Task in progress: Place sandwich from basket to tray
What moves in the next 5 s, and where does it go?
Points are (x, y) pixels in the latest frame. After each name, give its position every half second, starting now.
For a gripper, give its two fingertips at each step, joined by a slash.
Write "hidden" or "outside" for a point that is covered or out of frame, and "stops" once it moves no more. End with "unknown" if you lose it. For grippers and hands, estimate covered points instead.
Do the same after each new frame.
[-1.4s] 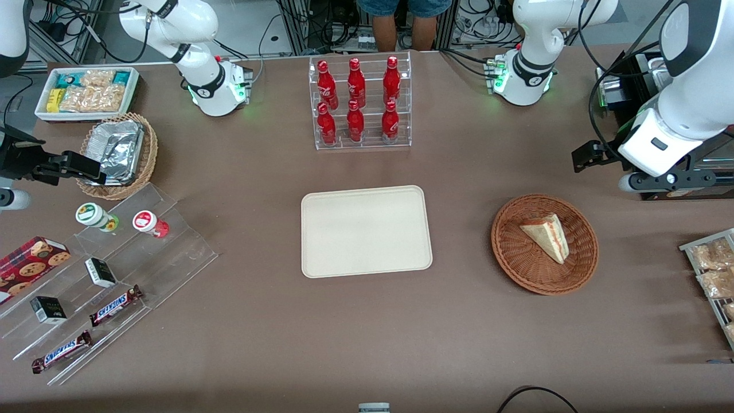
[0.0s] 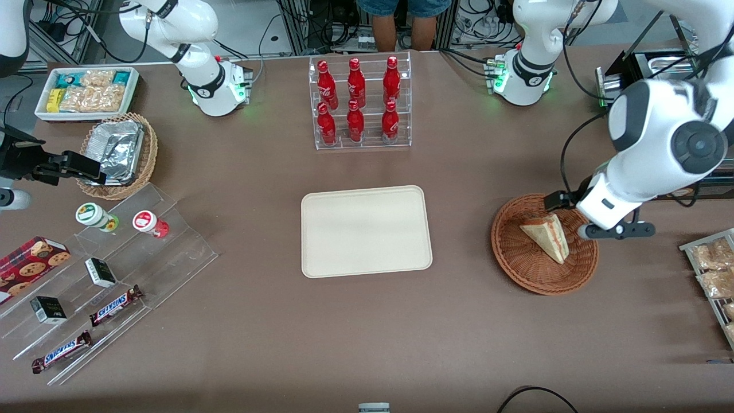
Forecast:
wrapped triangular sandwich: (548, 235) (548, 235) (548, 235) (548, 235) (549, 235) (551, 236) (537, 237) (482, 239) (422, 236) (388, 234) (375, 234)
gripper: (550, 209)/(588, 207) (538, 223)/(572, 217) (545, 224)/(575, 212) (548, 231)/(572, 213) (542, 235)/(565, 216) (544, 231)/(554, 222) (539, 228)/(544, 225) (482, 223)/(488, 222) (418, 216)/(423, 216) (384, 217)/(390, 216) (374, 219)/(379, 219)

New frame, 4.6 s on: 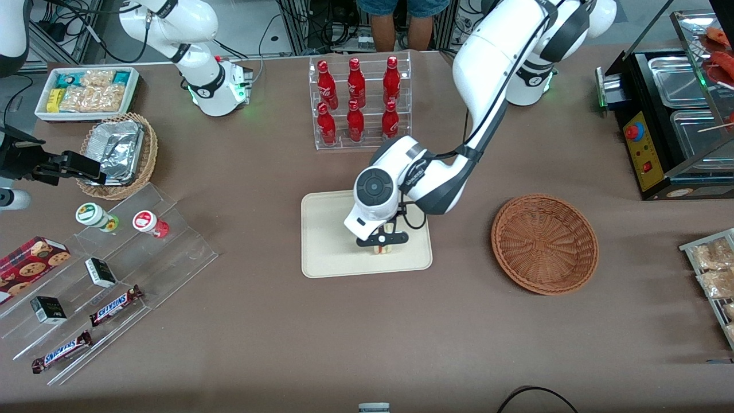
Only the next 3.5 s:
gripper: (380, 217)/(386, 217) (373, 221)/(378, 220) (372, 221)/(377, 220) (364, 223)/(381, 220) (355, 224)/(387, 219) (378, 224)/(414, 220) (449, 240)/(488, 235) (525, 223)/(566, 223)

